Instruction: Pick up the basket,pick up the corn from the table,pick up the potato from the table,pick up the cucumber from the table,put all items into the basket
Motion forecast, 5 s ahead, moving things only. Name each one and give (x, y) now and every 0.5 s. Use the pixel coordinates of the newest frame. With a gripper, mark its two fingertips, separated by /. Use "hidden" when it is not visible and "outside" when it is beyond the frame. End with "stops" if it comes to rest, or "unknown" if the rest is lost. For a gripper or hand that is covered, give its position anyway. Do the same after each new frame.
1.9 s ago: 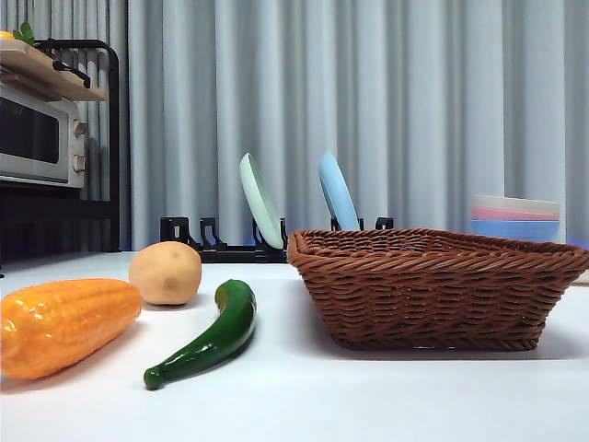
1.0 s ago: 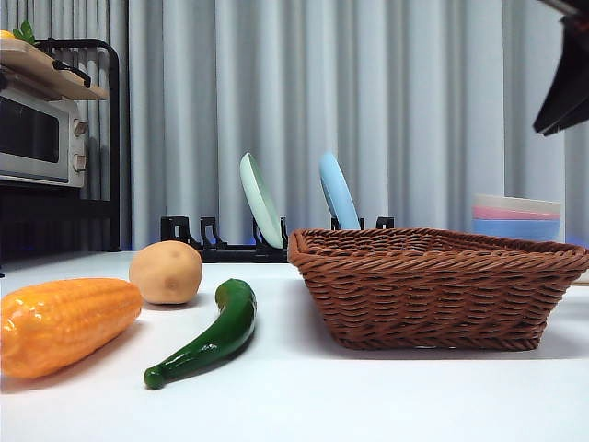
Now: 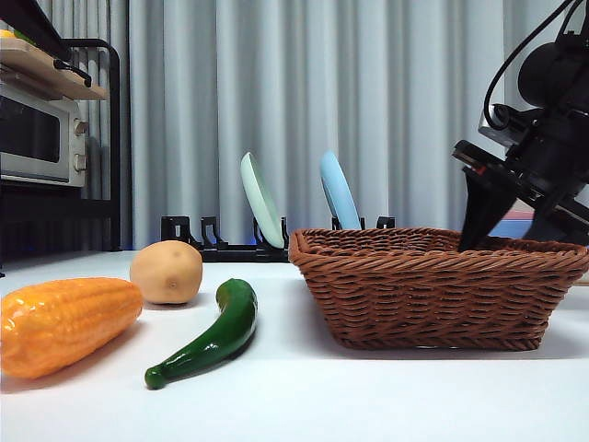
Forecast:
brown wicker basket: (438, 289) (442, 269) (444, 241) (445, 242) (425, 226) (318, 197) (341, 192) (360, 190) (367, 188) (366, 186) (363, 190)
tan potato: (166, 273) (166, 273) (166, 273) (166, 273) (225, 45) (306, 137) (323, 148) (338, 156) (343, 155) (342, 152) (338, 155)
orange-yellow corn cob: (68, 327) (68, 327) (68, 327) (68, 327) (68, 327) (68, 327) (68, 327) (68, 327) (68, 327) (53, 306) hidden
left gripper: (65, 63)/(72, 58) (15, 65)/(126, 108) (132, 240)/(209, 231) (140, 277)/(205, 269) (191, 55)/(262, 31) (272, 147)/(349, 131) outside outside (23, 299)/(149, 302) (8, 313)/(103, 331) outside
right gripper: (459, 252)/(512, 263) (472, 217)/(481, 219) (476, 183)/(485, 185) (478, 182)/(486, 184) (448, 171)/(457, 173) (367, 150)/(378, 153) (387, 147)/(398, 149) (402, 147)/(413, 150) (405, 146)/(416, 149) (403, 144)/(414, 147) (399, 148)/(410, 151)

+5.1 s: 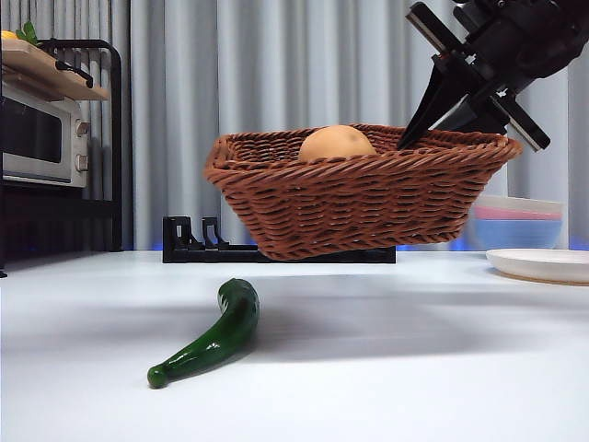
brown wicker basket: (362, 191) (354, 191) (358, 191) (393, 174) (403, 154) (404, 153) (407, 154) (345, 153) (321, 165) (320, 211) (306, 281)
tan potato: (337, 156) (329, 155) (349, 157) (399, 154) (405, 137) (410, 135) (413, 136) (358, 124) (340, 129) (349, 176) (337, 249)
orange-yellow corn cob: hidden (259, 139) (268, 167) (318, 170) (329, 151) (334, 150) (337, 151) (273, 140) (248, 153) (253, 201) (245, 269)
green cucumber: (212, 335) (212, 335) (212, 335) (212, 335) (212, 335) (212, 335) (159, 240) (248, 106) (301, 107) (319, 181) (310, 255)
left gripper: outside (241, 142)/(303, 138) (247, 132)/(327, 100) outside (168, 262)/(275, 239) (189, 323)/(271, 315) (171, 245)/(211, 248) (255, 104)/(289, 102) (287, 67)/(336, 55) (273, 45)/(356, 3) outside
right gripper: (398, 149)/(409, 152) (391, 148)/(402, 151) (394, 147)/(405, 150) (432, 133)/(443, 136) (439, 116)/(450, 119) (443, 116)/(453, 119) (446, 117)/(456, 120) (392, 107)/(402, 111) (369, 106)/(379, 111) (377, 153)/(387, 157) (385, 192)/(402, 201)

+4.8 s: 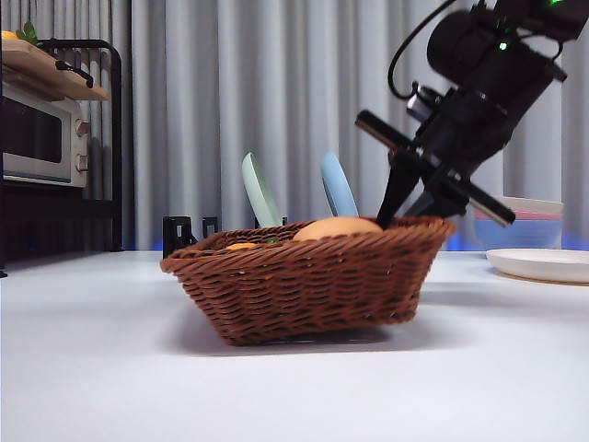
tan potato: (339, 246) (335, 254) (331, 260) stops
right gripper: (377, 227)/(387, 231) (399, 131)/(426, 149) (416, 54)/(457, 83) outside (566, 39)/(571, 47) (575, 37)/(580, 46) stops

